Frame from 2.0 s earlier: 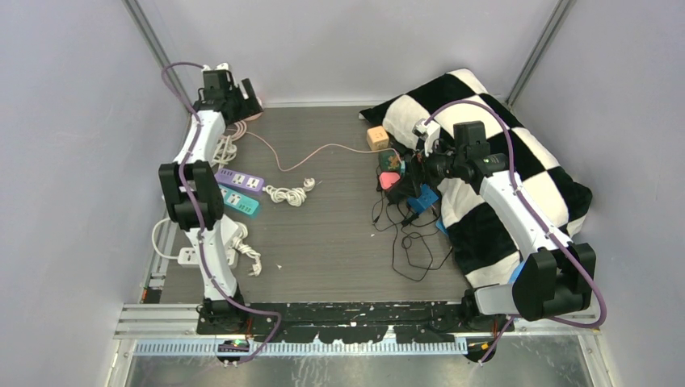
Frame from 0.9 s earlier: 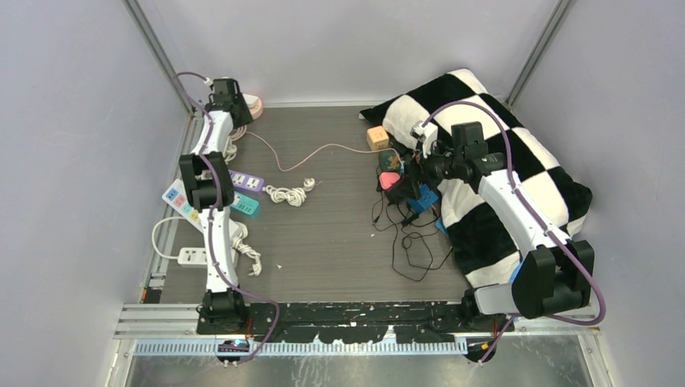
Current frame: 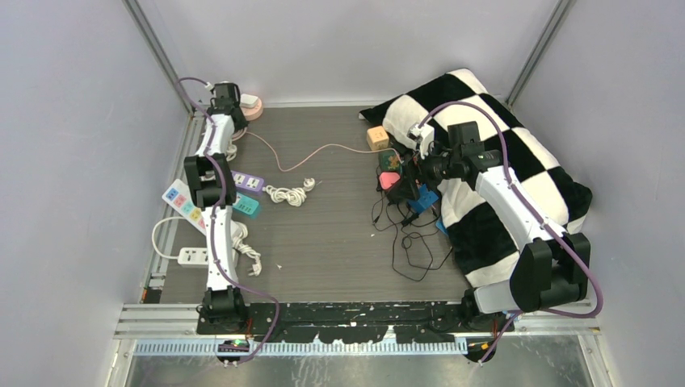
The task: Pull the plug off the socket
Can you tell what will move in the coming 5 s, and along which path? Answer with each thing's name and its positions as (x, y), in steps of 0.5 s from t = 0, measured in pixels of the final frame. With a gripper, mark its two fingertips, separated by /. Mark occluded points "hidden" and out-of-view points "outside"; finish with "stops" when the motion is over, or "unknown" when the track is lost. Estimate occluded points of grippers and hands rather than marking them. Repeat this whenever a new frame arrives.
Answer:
round pink socket: (249, 108) (249, 108) (260, 107) (279, 113) (296, 120) (313, 131) (338, 147) (347, 166) (347, 176) (347, 181) (347, 182)
white plug adapter: (248, 101) (247, 101) (259, 100) (277, 105) (294, 113) (312, 123) (337, 139) (346, 159) (346, 168) (347, 173) (347, 174)
thin pink cable: (312, 155) (312, 155) (315, 156) (318, 154) (323, 150) (326, 150) (326, 158) (323, 169) (320, 175) stops
robot's left gripper: (238, 129)/(242, 127) (242, 127)/(244, 126) (254, 123)/(256, 122) (284, 131)/(285, 130) (300, 144)/(302, 143) (319, 162)/(321, 161) (334, 186)/(336, 185) (336, 210)/(338, 210) (334, 220)/(336, 220) (333, 221)/(335, 221) (329, 218)/(337, 219)

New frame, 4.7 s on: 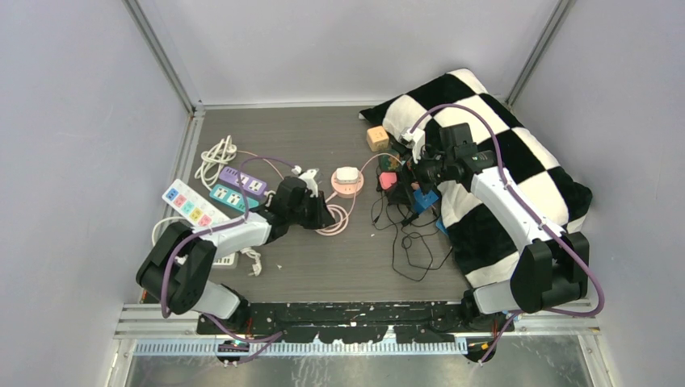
thin pink cable: (319, 179) (319, 179) (319, 179) (319, 179) (319, 179) (319, 179) (319, 179) (319, 177) (320, 171) (329, 160) (350, 153)
robot's left gripper: (332, 221)/(335, 221) (327, 218)/(337, 219) (316, 203)/(333, 206) (295, 218)/(318, 214) (301, 225)/(313, 213) (312, 222)/(317, 214) (316, 214)/(319, 207) (318, 207)/(319, 207) (320, 184)/(321, 184) (332, 167)/(333, 167) (348, 165)/(349, 166)

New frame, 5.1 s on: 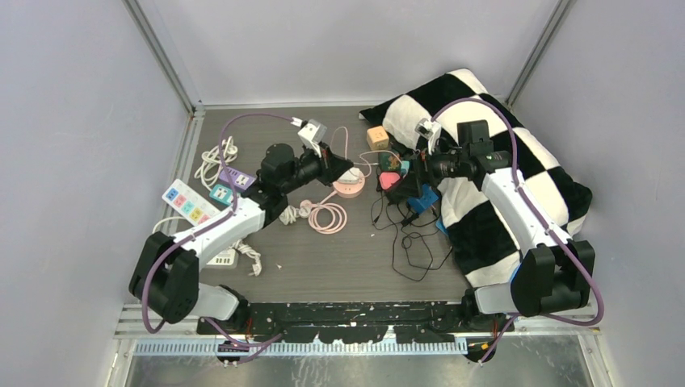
thin pink cable: (354, 152) (370, 135) (381, 130) (376, 142) (358, 165) (351, 174) stops
robot's left gripper: (352, 162)/(352, 163) (370, 137)/(371, 138) (392, 115)/(393, 116) (383, 127)/(398, 125) (371, 121)/(389, 122) (356, 139)/(373, 140) (335, 159)/(355, 163) (324, 180)/(345, 185) (318, 169)/(337, 172) (300, 158)/(318, 160) (303, 163)/(321, 165)
robot's right gripper: (393, 191)/(406, 177) (404, 178)/(419, 165) (407, 176)/(422, 162) (407, 176)/(422, 163) (406, 176)/(421, 163) (406, 177)/(420, 164) (406, 178)/(419, 165) (405, 179)/(419, 167) (395, 198)/(402, 171) (356, 185)/(359, 159) (349, 187)/(354, 162)

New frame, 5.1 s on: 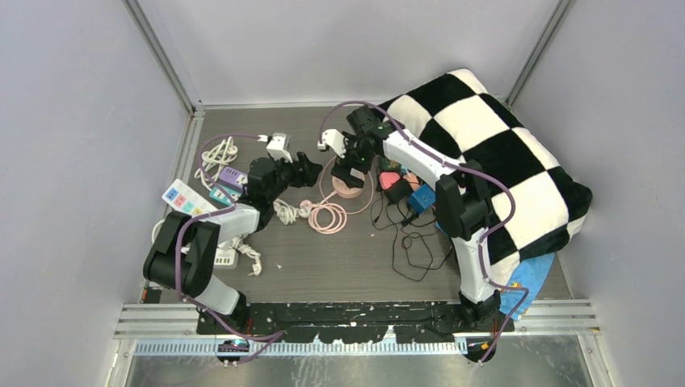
robot's right gripper: (349, 187)/(354, 161) (350, 186)/(356, 161) (350, 184)/(356, 159) (353, 183)/(360, 159) (354, 180)/(362, 157) (356, 178)/(362, 156) (355, 172)/(361, 151) (350, 168)/(357, 147) (347, 175)/(354, 150) (347, 175)/(353, 154) (350, 173)/(353, 161)

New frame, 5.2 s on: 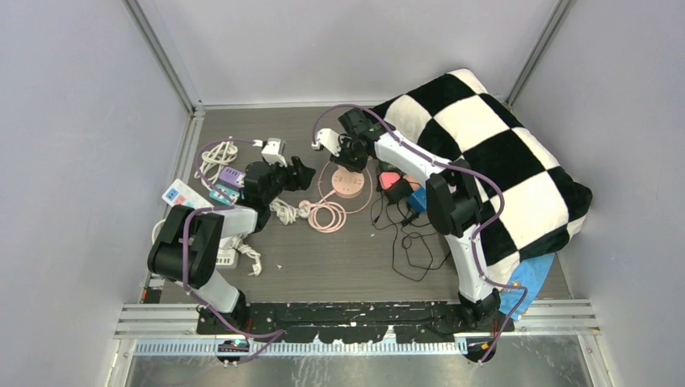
round pink socket: (348, 182) (348, 182) (350, 185) (352, 187) (354, 188) (355, 189) stops
robot's left gripper: (296, 167)/(314, 169) (295, 164)/(310, 165) (309, 166)/(321, 165) (316, 167)/(327, 165) (323, 169)/(335, 167) (326, 171)/(337, 169) (333, 172)/(342, 171) (337, 175)/(347, 173) (341, 181)/(352, 179) (340, 186)/(351, 183) (344, 188)/(353, 186)
robot's right gripper: (350, 170)/(352, 165) (351, 171)/(352, 166) (354, 174)/(356, 169) (357, 176)/(359, 171) (359, 178)/(362, 173) (361, 178)/(364, 174) (363, 178)/(366, 174) stops

